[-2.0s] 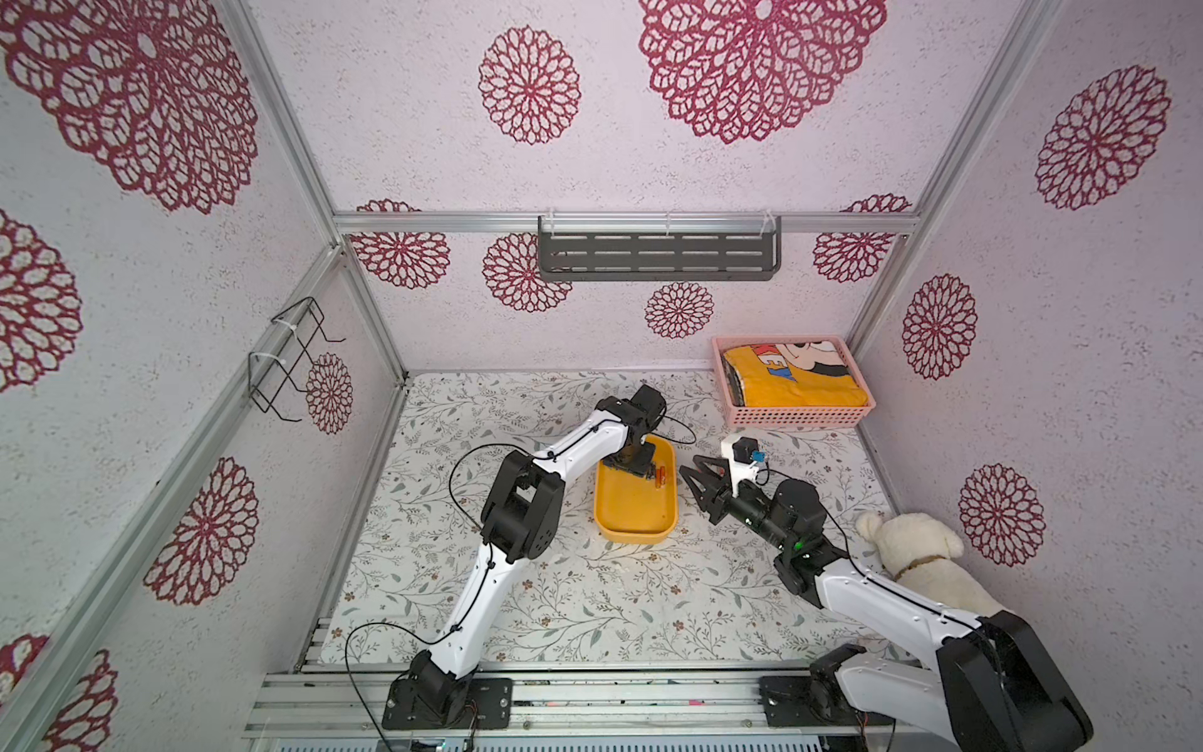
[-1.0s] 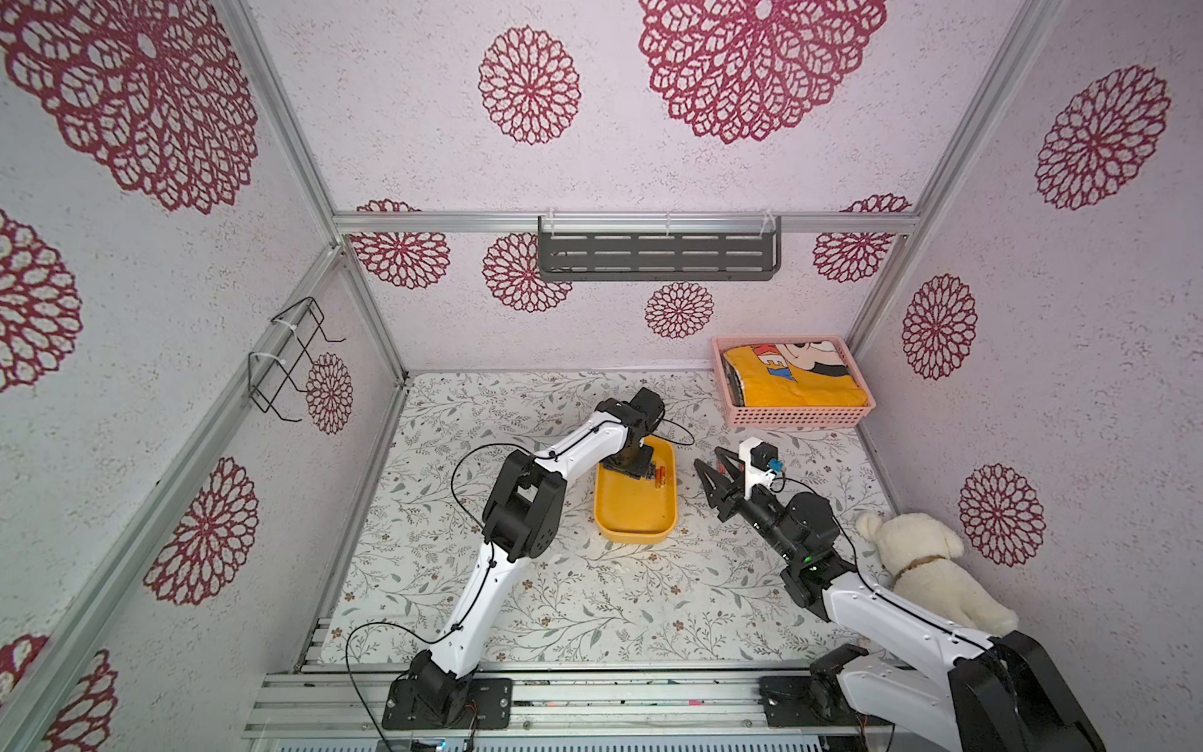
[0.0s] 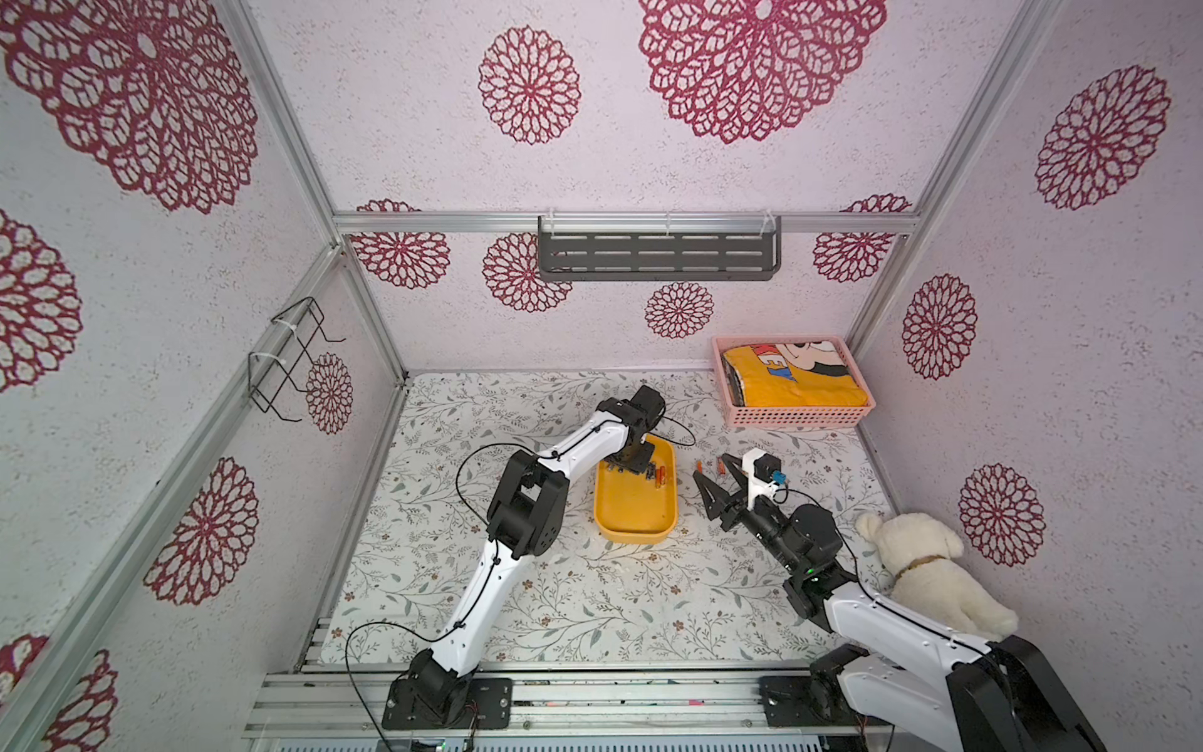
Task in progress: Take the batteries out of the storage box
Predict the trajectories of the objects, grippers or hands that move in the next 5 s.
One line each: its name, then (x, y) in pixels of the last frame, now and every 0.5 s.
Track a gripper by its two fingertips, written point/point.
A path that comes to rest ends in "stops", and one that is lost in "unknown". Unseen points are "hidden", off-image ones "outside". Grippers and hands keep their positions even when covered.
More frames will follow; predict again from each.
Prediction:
black battery: (645, 472) (645, 472) hidden hidden hidden (530, 472) stops
robot's left gripper: (621, 461)/(634, 466) (629, 463)/(630, 464) (626, 457)/(627, 458) (560, 432)/(561, 432) (534, 467)/(535, 467) (526, 469)/(531, 469) (520, 466)/(533, 465) (506, 432)/(526, 429) (521, 448)/(543, 446) stops
robot's right gripper: (694, 475)/(721, 458) (699, 473)/(728, 455) (699, 474)/(731, 456) (671, 465)/(700, 447) (649, 469)/(677, 452) (649, 470)/(677, 454) (635, 440)/(658, 433) (620, 455)/(641, 449) (636, 467)/(655, 462) (632, 468)/(648, 465) (631, 469)/(643, 466)

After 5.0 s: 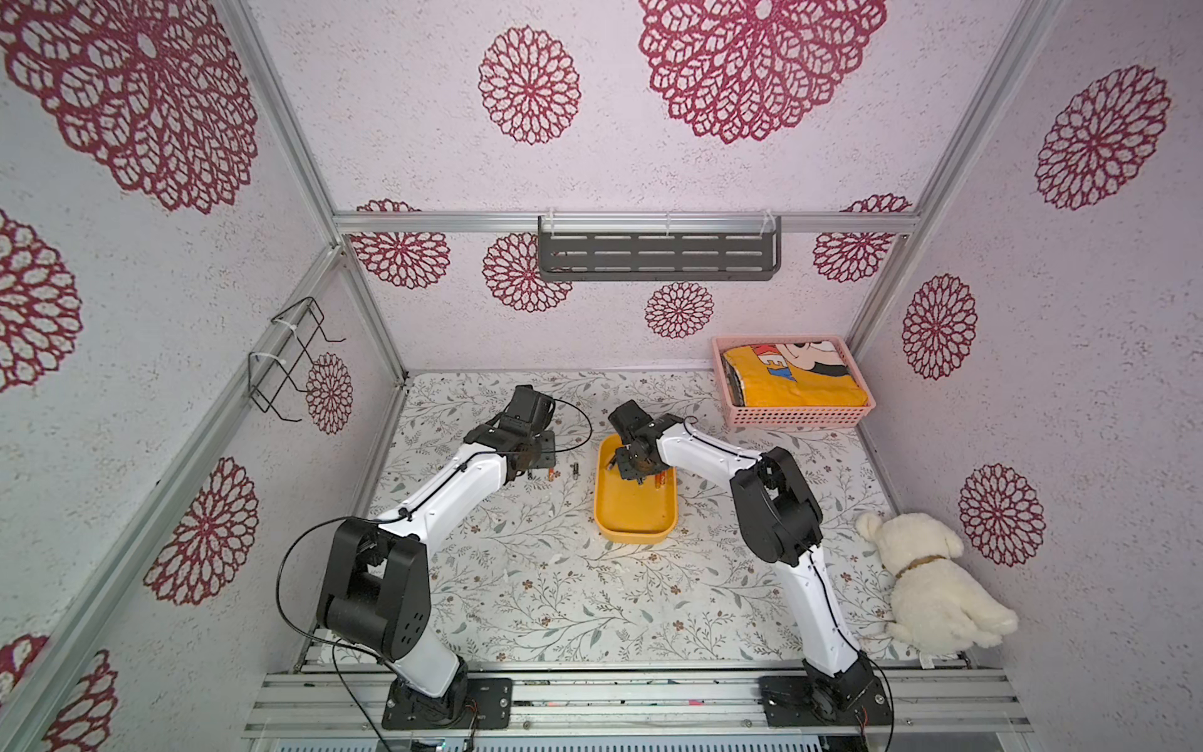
black battery: (639, 479) (639, 479) (639, 479) hidden hidden hidden hidden hidden hidden hidden (701, 511)
robot's left gripper: (524, 451)/(546, 450) (528, 454)/(550, 453) (531, 455)/(554, 454) (531, 454)/(554, 454) (530, 455)/(554, 454) (525, 445)/(551, 444) (530, 444)/(556, 443) (545, 436)/(571, 435) (545, 441)/(574, 440) (562, 450)/(591, 451) (586, 417)/(613, 419)
robot's right gripper: (631, 469)/(643, 466) (634, 475)/(649, 471) (630, 470)/(643, 467) (630, 472)/(641, 470) (632, 473)/(635, 473) (635, 464)/(637, 464) (698, 459)/(701, 459) (702, 497)/(706, 497) (706, 512)/(709, 512) (701, 511)/(710, 511) (709, 489)/(727, 491)

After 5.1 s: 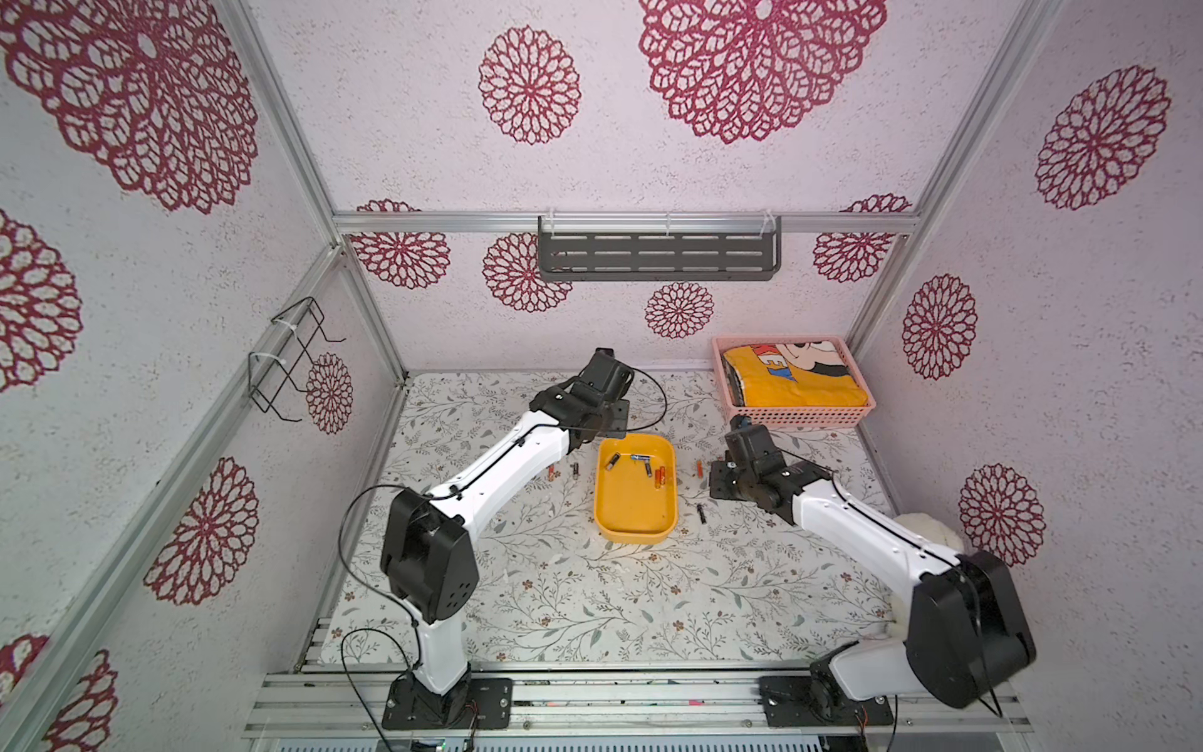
black battery: (613, 461) hidden hidden hidden hidden hidden hidden hidden hidden (571, 500) (571, 500)
robot's left gripper: (596, 416)/(621, 418) (629, 455)/(649, 461) (612, 458)/(632, 464) (610, 466)/(625, 470) (621, 466)/(623, 466) (617, 424)/(619, 424) (569, 490)/(571, 490) (574, 509)/(576, 509) (567, 508)/(580, 507) (561, 470)/(577, 468) (551, 460)/(573, 459)
robot's right gripper: (711, 478)/(729, 479) (715, 463)/(733, 464) (718, 463)/(736, 464) (727, 462)/(746, 464) (736, 461)/(757, 463) (709, 453)/(730, 453) (643, 448)/(663, 443) (641, 455)/(661, 449) (640, 458)/(660, 452) (642, 467)/(658, 462) (638, 472)/(653, 468)

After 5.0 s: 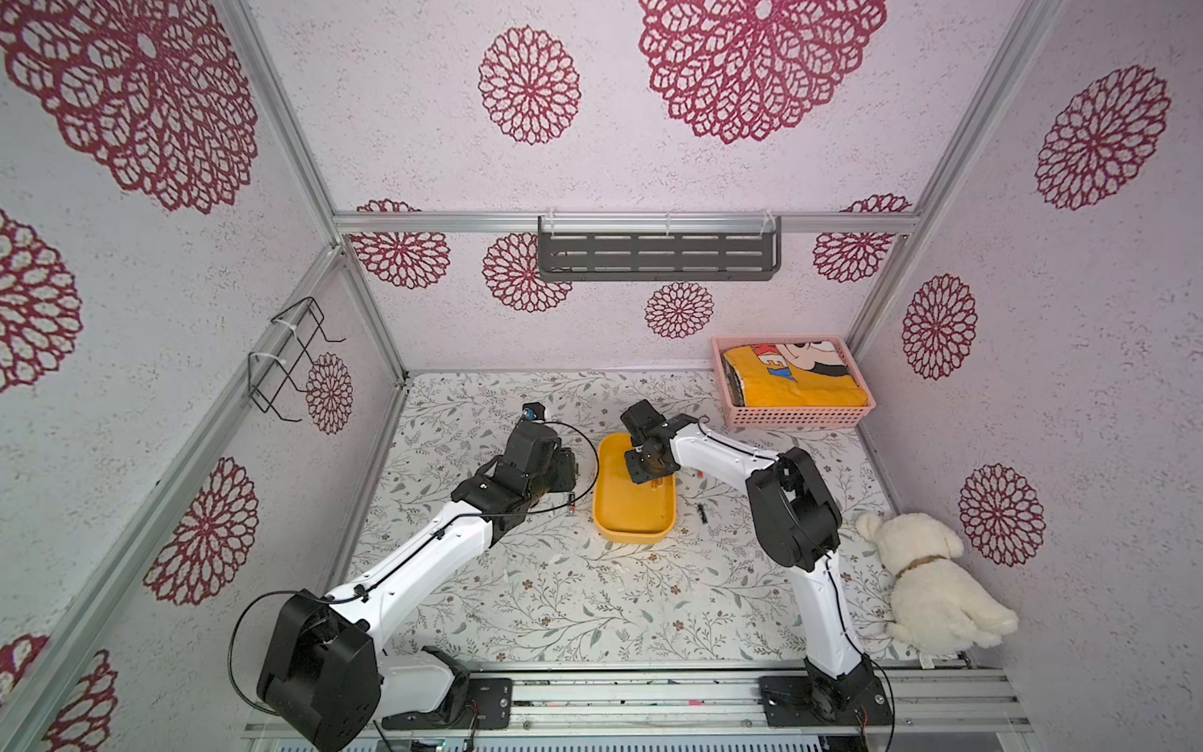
robot's left gripper: (551, 460)/(573, 458) (546, 457)/(570, 455) (547, 453)/(572, 450) (549, 452)/(575, 449) (552, 455)/(578, 454) (558, 452)/(584, 451) (602, 454)/(629, 458) (629, 463)/(652, 464) (635, 466)/(656, 467) (637, 475)/(656, 476) (644, 473)/(658, 476)
robot's right gripper: (638, 472)/(653, 468) (641, 470)/(644, 470) (639, 465)/(642, 464) (661, 454)/(664, 454) (727, 508)/(731, 508) (727, 512)/(731, 512) (724, 511)/(732, 510) (736, 459)/(757, 458) (738, 468)/(761, 468) stops

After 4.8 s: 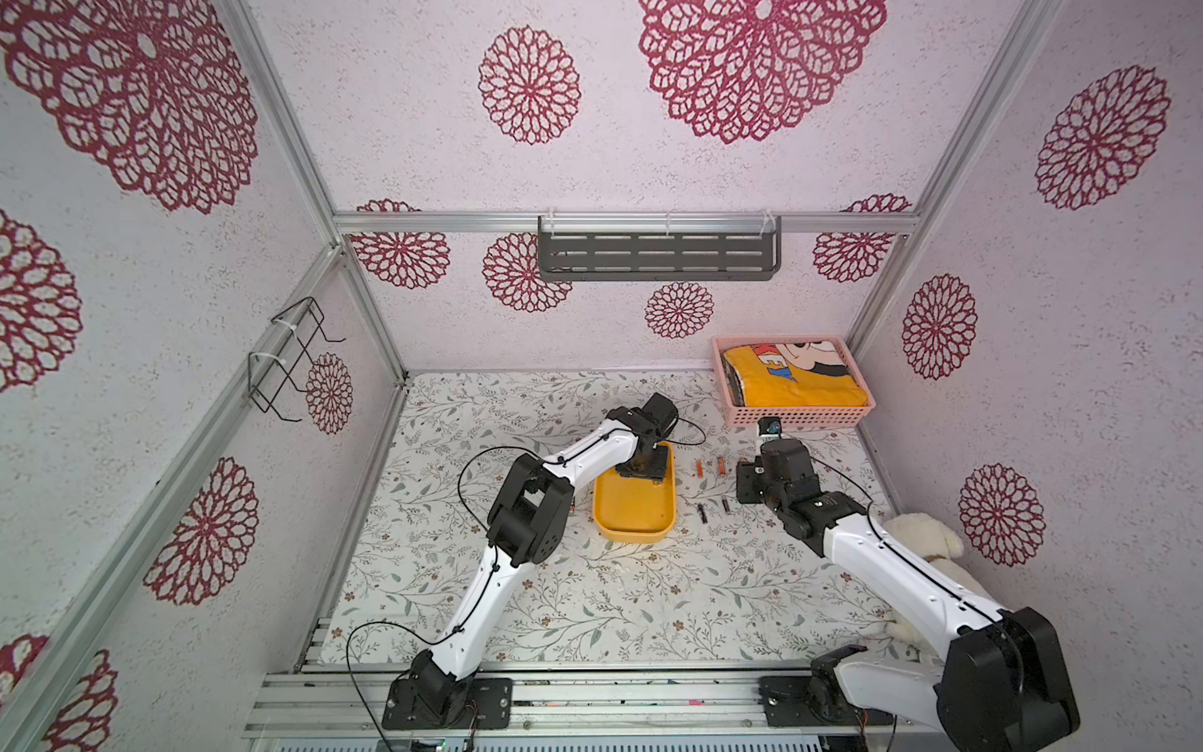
robot's left gripper: (639, 473)/(657, 475) (643, 476)/(655, 478) (641, 473)/(654, 476) (648, 471)/(649, 472) (644, 468)/(646, 469) (633, 440)/(635, 441) (534, 482)/(536, 482) (537, 516)/(539, 516) (552, 506)/(554, 506) (545, 518)/(553, 517) (535, 507)/(554, 505)
robot's right gripper: (738, 470)/(761, 469) (738, 471)/(762, 471) (736, 475)/(761, 475) (735, 475)/(760, 475) (730, 472)/(755, 472) (728, 462)/(754, 463) (701, 463)/(726, 460) (685, 471)/(709, 465) (679, 466)/(704, 460) (674, 464)/(699, 457) (649, 452)/(672, 441)

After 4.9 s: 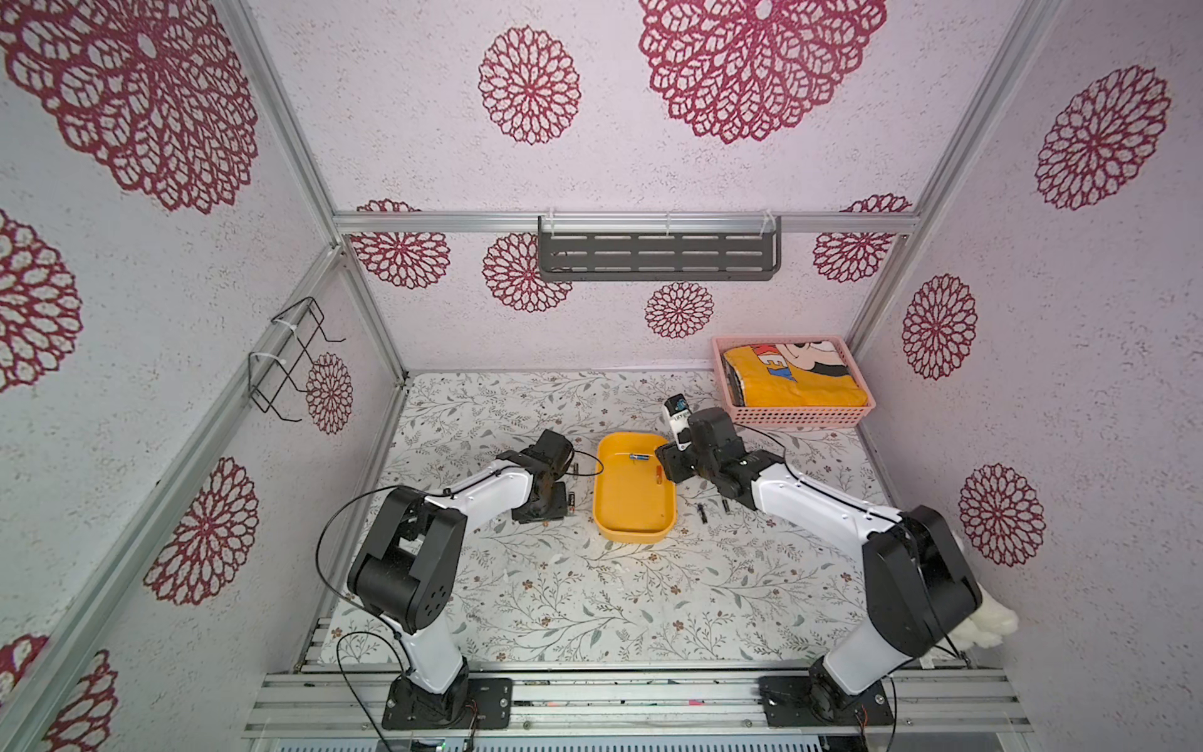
robot's left gripper: (537, 515)/(554, 512) (520, 474)/(547, 470) (525, 486)/(553, 482) (526, 491)/(554, 487) (528, 491)/(556, 486) (528, 490)/(556, 485) (527, 489)/(555, 485) (529, 478)/(558, 472) (534, 477)/(562, 471) (547, 461)/(576, 457) (610, 454)/(634, 453)
robot's right gripper: (656, 454)/(679, 444) (632, 454)/(646, 442) (627, 457)/(638, 446) (631, 454)/(634, 451) (632, 461)/(639, 456) (636, 460)/(639, 458) (632, 458)/(636, 457) (675, 426)/(679, 425) (742, 506)/(747, 506) (747, 508)/(751, 508) (743, 501)/(762, 503)

